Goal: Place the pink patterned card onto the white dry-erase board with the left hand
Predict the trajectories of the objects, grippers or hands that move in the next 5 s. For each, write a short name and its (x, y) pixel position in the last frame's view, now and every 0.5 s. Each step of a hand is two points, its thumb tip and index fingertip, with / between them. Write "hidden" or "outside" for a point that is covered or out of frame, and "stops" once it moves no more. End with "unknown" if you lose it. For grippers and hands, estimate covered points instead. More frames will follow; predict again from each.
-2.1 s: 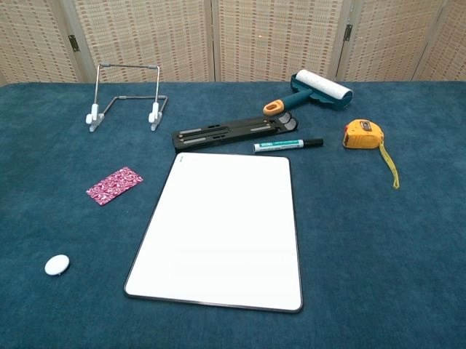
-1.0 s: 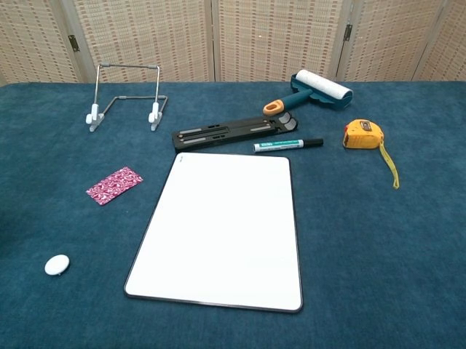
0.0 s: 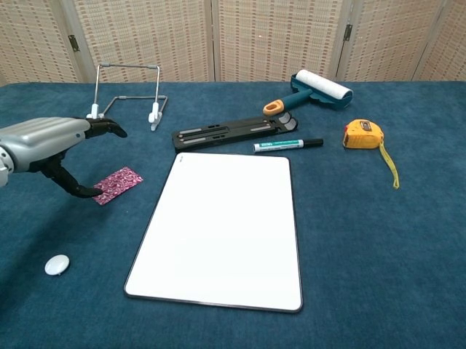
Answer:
pink patterned card: (114, 185) (114, 185) (113, 183) (109, 178) (106, 175) (106, 175) (107, 175) (108, 174) (153, 185) (192, 208) (203, 214)
left robot hand: (101, 192)/(125, 136) (112, 199)/(134, 141) (113, 200)/(132, 145) (99, 193)/(113, 143) (98, 189)/(110, 151) (104, 189)/(114, 161) (106, 188)/(113, 163) (107, 187)/(114, 163) (149, 200)/(163, 172) (185, 222)/(207, 184) (176, 218)/(203, 174)

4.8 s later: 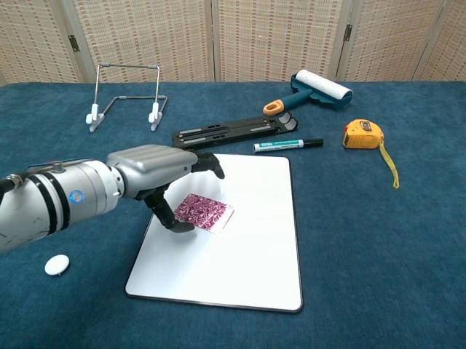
white round magnet: (57, 265) (57, 265) (57, 265) (57, 265) (57, 265) (57, 265) (57, 265) (58, 264) (103, 218) (169, 202) (202, 202)
left robot hand: (193, 227)/(222, 177) (151, 205)/(174, 169) (76, 229)/(103, 193) (53, 260)/(82, 225) (46, 280)/(73, 246) (52, 277)/(71, 250) (52, 278)/(66, 256) (54, 276)/(66, 256) (97, 229)/(111, 209) (164, 212)/(175, 193) (197, 211)/(209, 189)

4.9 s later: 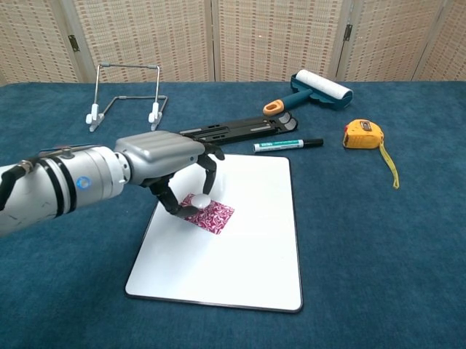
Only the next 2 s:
left robot hand: (197, 210)/(206, 193) (198, 214)/(222, 175) (170, 195)/(198, 144) (77, 161)/(94, 112) (0, 160)/(12, 109)

